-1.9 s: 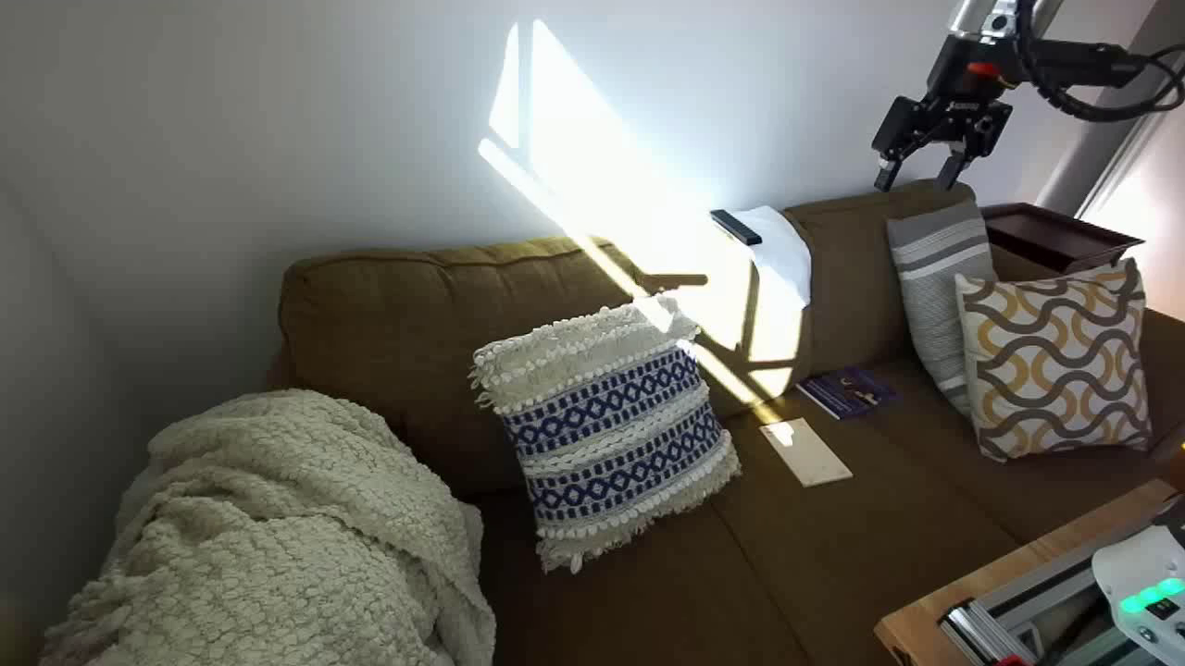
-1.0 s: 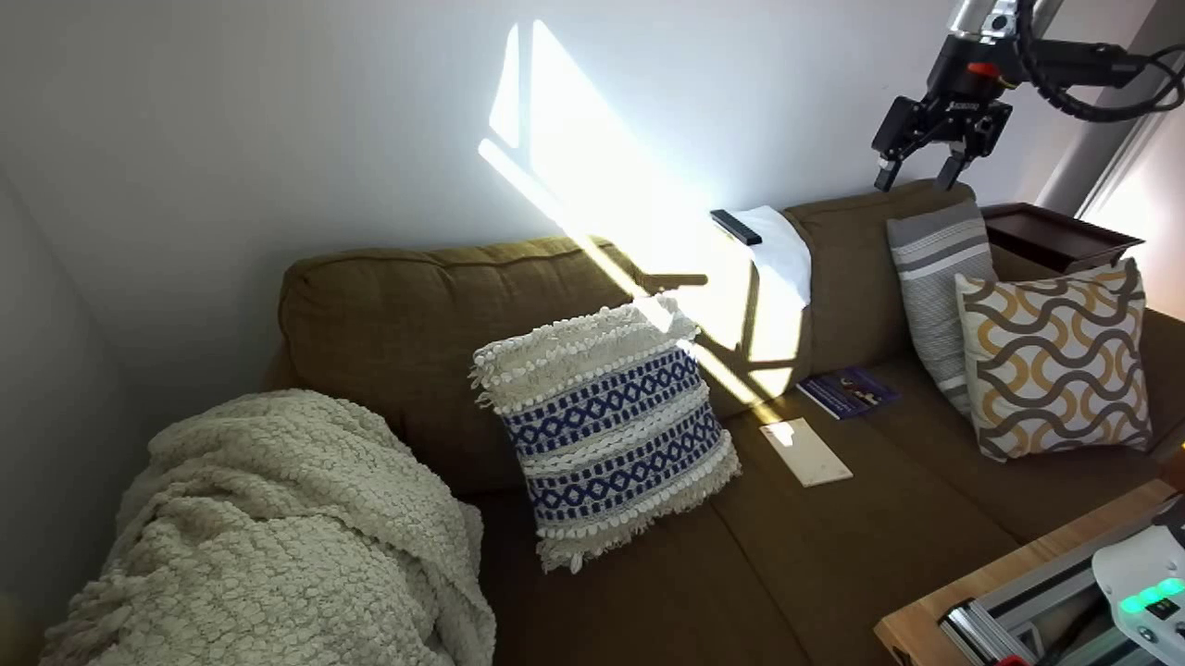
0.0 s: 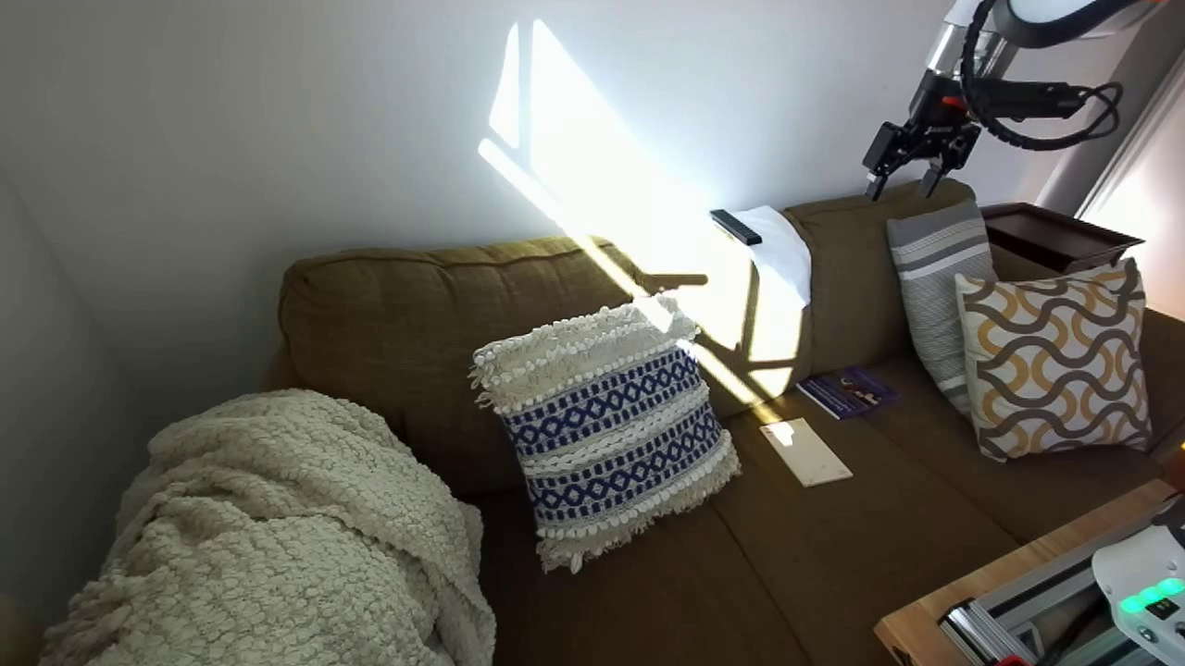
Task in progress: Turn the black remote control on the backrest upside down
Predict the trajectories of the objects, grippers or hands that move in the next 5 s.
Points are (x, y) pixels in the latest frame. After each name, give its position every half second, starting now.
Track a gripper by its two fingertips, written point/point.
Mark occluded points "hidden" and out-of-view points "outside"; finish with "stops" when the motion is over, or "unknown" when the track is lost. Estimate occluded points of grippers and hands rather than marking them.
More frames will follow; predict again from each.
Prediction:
gripper: (920, 195)/(873, 199) (906, 209)/(864, 213) (908, 213)/(865, 217) (893, 212)/(854, 215) (856, 211)/(821, 216) (854, 208)/(819, 214) (842, 218)/(809, 223) (829, 231)/(799, 240) (814, 231)/(787, 245) (795, 234)/(768, 247) (780, 235)/(755, 252)

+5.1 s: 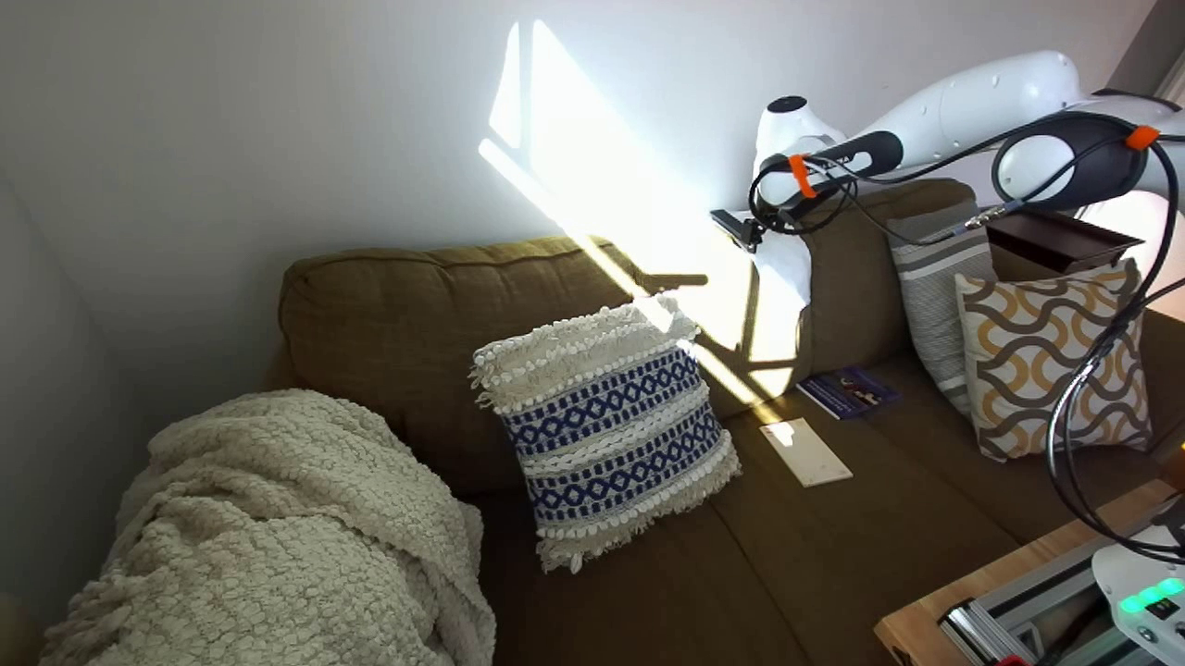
gripper: (779, 233)/(754, 251) (776, 230)/(754, 251) (769, 229)/(749, 252) (768, 227)/(749, 252) (766, 230)/(747, 256) (761, 222)/(744, 249) (755, 229)/(747, 241) stops

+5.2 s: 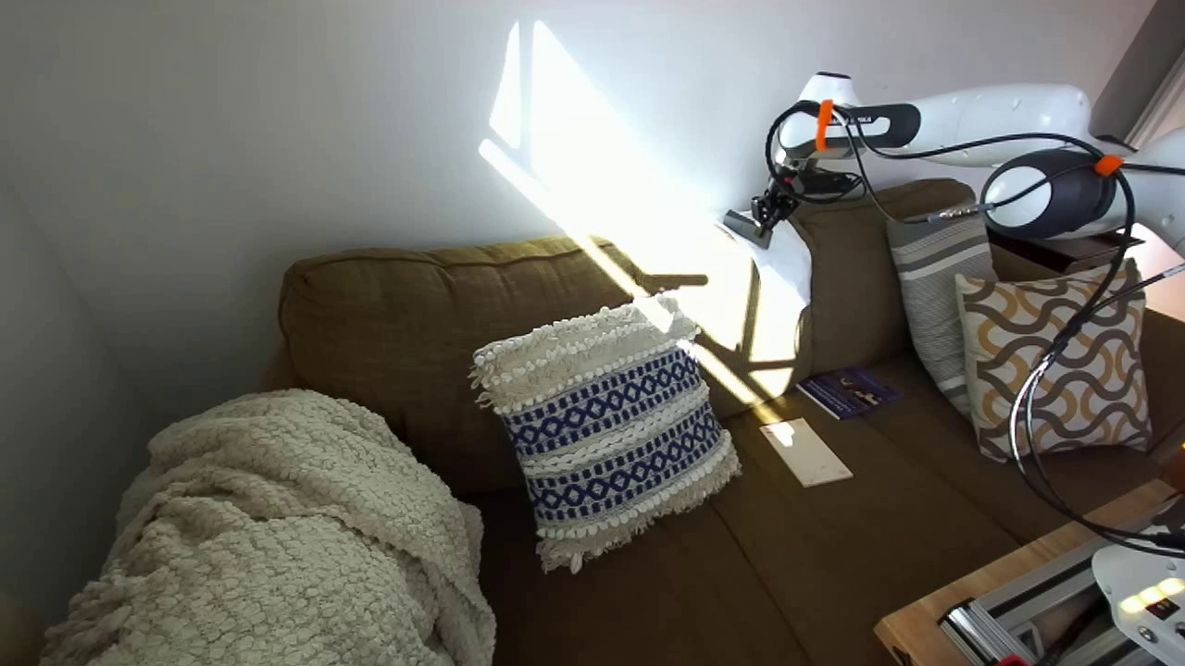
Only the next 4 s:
gripper: (766, 235)/(760, 236) (778, 238)/(772, 239) (779, 239)/(774, 239) (772, 237)/(768, 236) (774, 242)/(770, 241) (785, 243)/(772, 241) (792, 242)/(772, 239) (794, 213)/(771, 212) (803, 173)/(776, 176)

